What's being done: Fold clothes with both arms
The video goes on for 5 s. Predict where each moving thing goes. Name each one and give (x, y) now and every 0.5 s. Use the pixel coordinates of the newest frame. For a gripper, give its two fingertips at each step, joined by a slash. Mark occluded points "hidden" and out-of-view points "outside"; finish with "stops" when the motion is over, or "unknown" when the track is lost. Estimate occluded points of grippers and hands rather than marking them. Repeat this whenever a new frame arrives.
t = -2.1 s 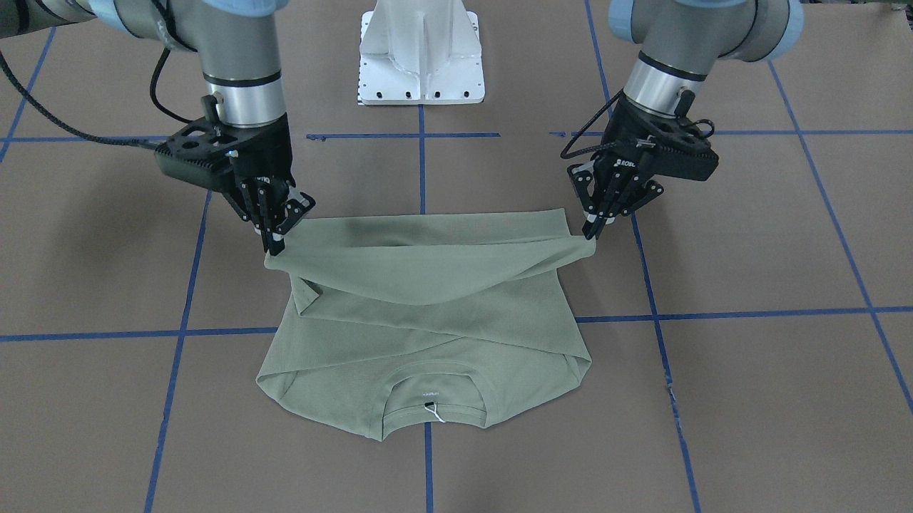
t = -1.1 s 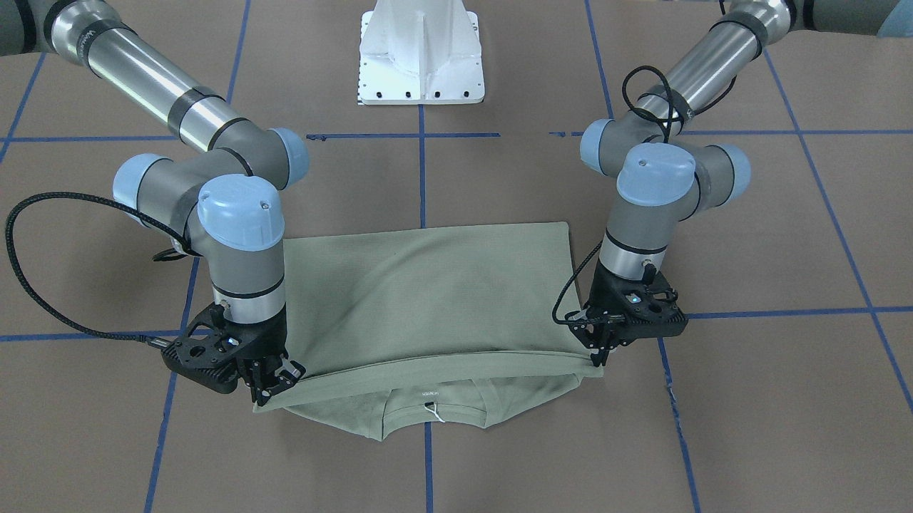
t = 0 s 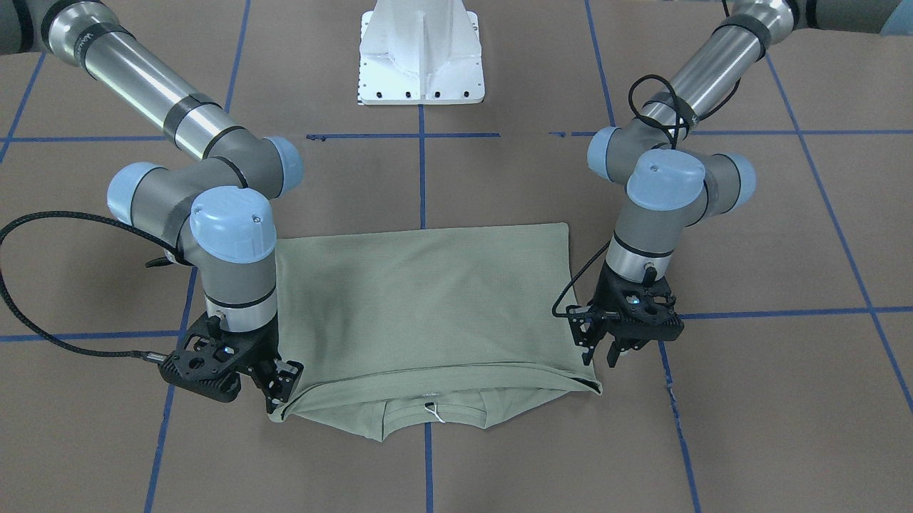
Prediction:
olive green T-shirt: (428, 325) (428, 325) (428, 325) (428, 325) (428, 325) (429, 325) (460, 331) (491, 337) (511, 350) (525, 368) (534, 379)
robot's left gripper: (612, 346)/(576, 340) (618, 253)/(572, 241) (578, 226)/(549, 223) (573, 229)/(549, 228) (565, 231)/(548, 230) (561, 232)/(552, 231) (571, 234)/(570, 234) (649, 285)/(648, 285) (700, 396)/(698, 396) (717, 462)/(714, 461) (740, 421)/(690, 410)
robot's right gripper: (275, 405)/(229, 392) (269, 374)/(208, 365) (267, 369)/(207, 361) (268, 369)/(208, 360) (268, 369)/(208, 360) (268, 369)/(208, 360) (268, 369)/(208, 360) (269, 368)/(209, 360) (274, 364)/(214, 356) (289, 354)/(230, 347) (355, 364)/(300, 351)

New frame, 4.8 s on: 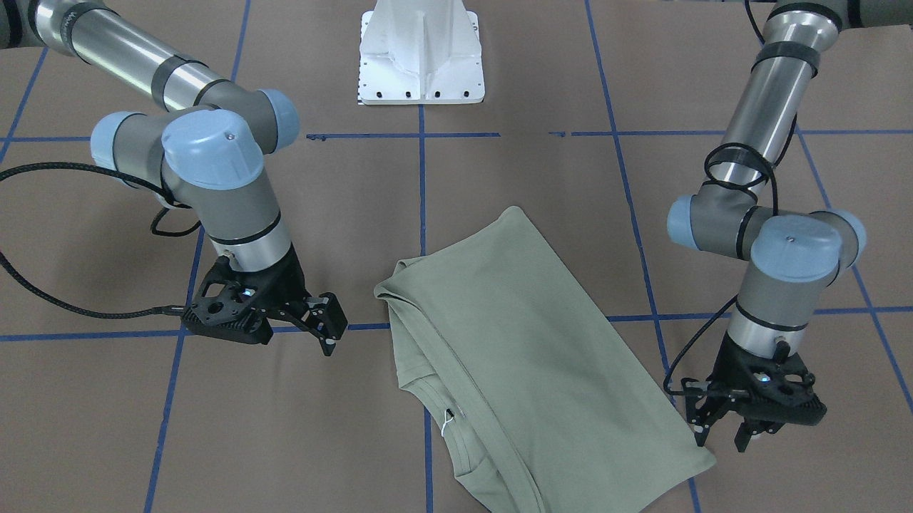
olive green T-shirt: (534, 379) (534, 379) (534, 379) (534, 379) (535, 379) (536, 379) (520, 370) (457, 346) (438, 337) (428, 331) (422, 328)
robot's left gripper: (735, 446)/(701, 441) (747, 396)/(685, 380) (740, 388)/(681, 373) (739, 387)/(679, 372) stops
robot's right gripper: (326, 351)/(269, 341) (400, 387)/(352, 371) (430, 384)/(390, 371) (427, 382)/(390, 371) (421, 380)/(394, 372) (414, 373)/(413, 373) (386, 336)/(385, 336) (346, 272)/(344, 272) (332, 236)/(328, 236) (357, 229)/(317, 231) (383, 201)/(334, 209)

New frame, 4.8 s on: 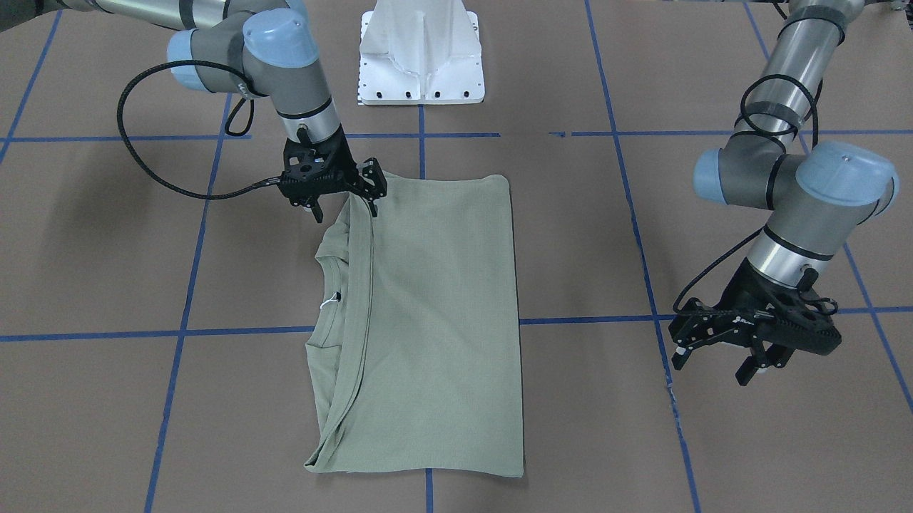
robot's left gripper: (736, 381)/(677, 366) (737, 380)/(678, 365) (738, 380)/(679, 365) (738, 380)/(679, 365) (738, 380)/(679, 365) (735, 379)/(677, 364) (726, 374)/(668, 358) (627, 281)/(581, 267) (544, 202)/(508, 194) (514, 183)/(486, 180) (513, 185)/(486, 184)
robot's right gripper: (377, 211)/(327, 218) (383, 193)/(337, 203) (377, 190)/(347, 198) (363, 199)/(355, 201) (337, 198)/(336, 198) (331, 185)/(329, 185) (355, 177)/(330, 177) (377, 163)/(336, 168) (366, 173)/(329, 174) stops

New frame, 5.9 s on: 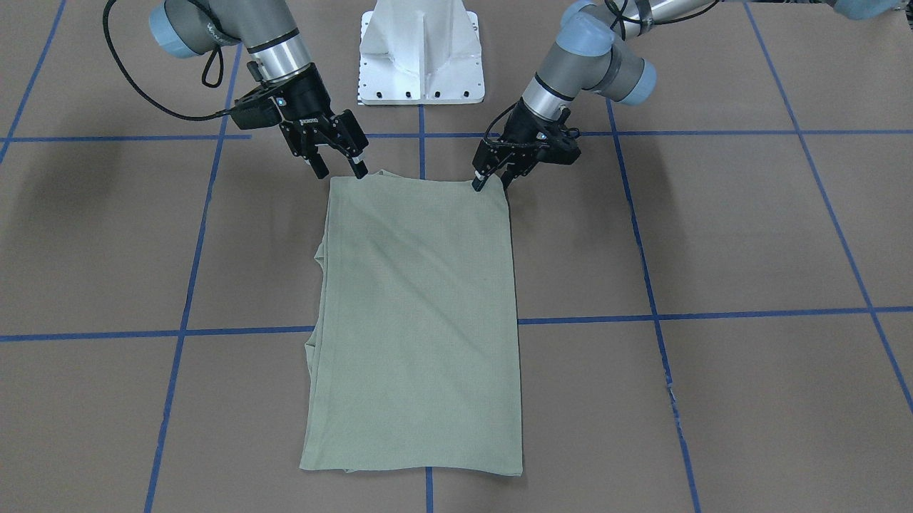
olive green T-shirt: (418, 326) (418, 326) (418, 326) (418, 326) (419, 319) (421, 301) (424, 283) (433, 235) (439, 227) (443, 250) (445, 267)
robot's left gripper: (501, 190)/(475, 188) (488, 191)/(485, 191) (487, 190)/(484, 190) (485, 188)/(483, 188) (485, 187)/(482, 187) (484, 184)/(481, 184) (475, 130)/(473, 129) (485, 69)/(482, 68) (492, 141)/(489, 141) (519, 212)/(516, 212) (530, 263)/(526, 264)
robot's right gripper: (362, 178)/(327, 178) (360, 182)/(325, 181) (364, 186)/(330, 175) (381, 192)/(348, 180) (384, 195)/(357, 184) (375, 193)/(372, 192) (373, 161)/(371, 160) (360, 99)/(358, 99) (378, 157)/(375, 157) (392, 230)/(390, 229) (396, 278)/(393, 277)

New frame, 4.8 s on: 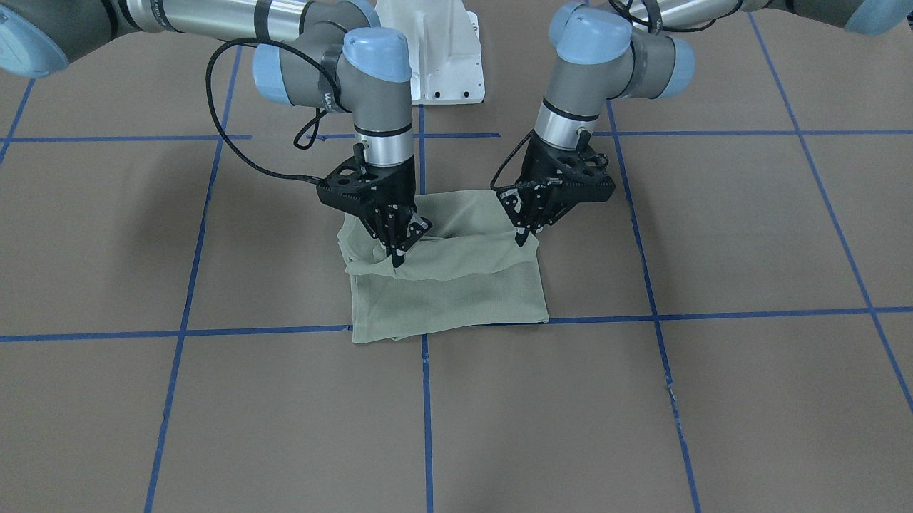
robot's left gripper: (525, 246)/(522, 246) (535, 279)/(530, 280) (574, 291)/(532, 286) (610, 299)/(555, 289) (610, 298)/(555, 288) (610, 297)/(555, 287) (609, 294)/(554, 283) stops
robot's right gripper: (398, 264)/(395, 263) (396, 294)/(392, 292) (418, 303)/(375, 290) (446, 265)/(395, 261) (445, 272)/(395, 274) (446, 286)/(395, 288) (414, 333)/(360, 331) (432, 354)/(373, 351) (440, 316)/(387, 304) (417, 298)/(387, 289) (416, 293)/(391, 286)

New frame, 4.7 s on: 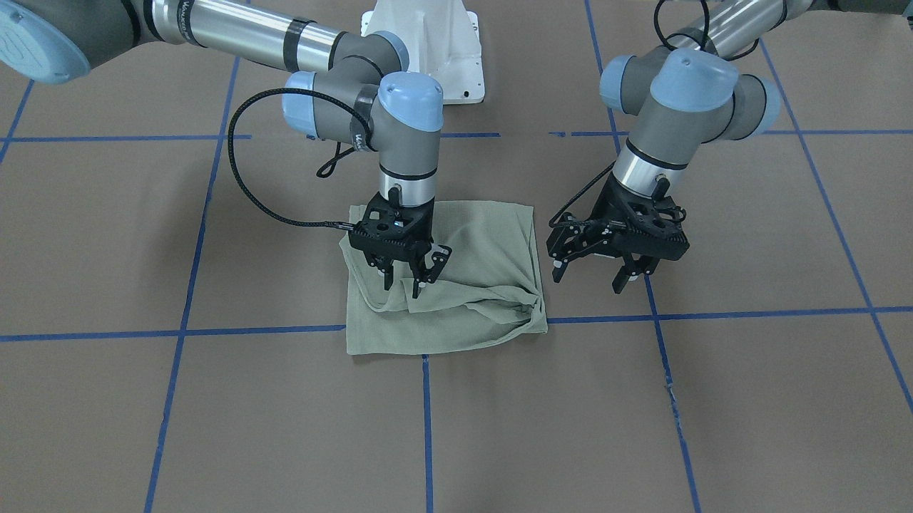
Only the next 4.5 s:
robot's left gripper: (613, 290)/(558, 279) (613, 290)/(558, 279) (613, 290)/(558, 279) (612, 289)/(557, 278) (611, 289)/(556, 278) (597, 286)/(545, 279) (556, 292)/(514, 299) (536, 309)/(505, 319) (529, 321)/(515, 325) (538, 328)/(537, 329)
robot's right gripper: (416, 296)/(389, 288) (416, 292)/(393, 286) (407, 289)/(406, 289) (387, 311)/(386, 311) (378, 342)/(375, 342) (411, 354)/(367, 342) (395, 355)/(337, 344) (386, 352)/(329, 342) stops

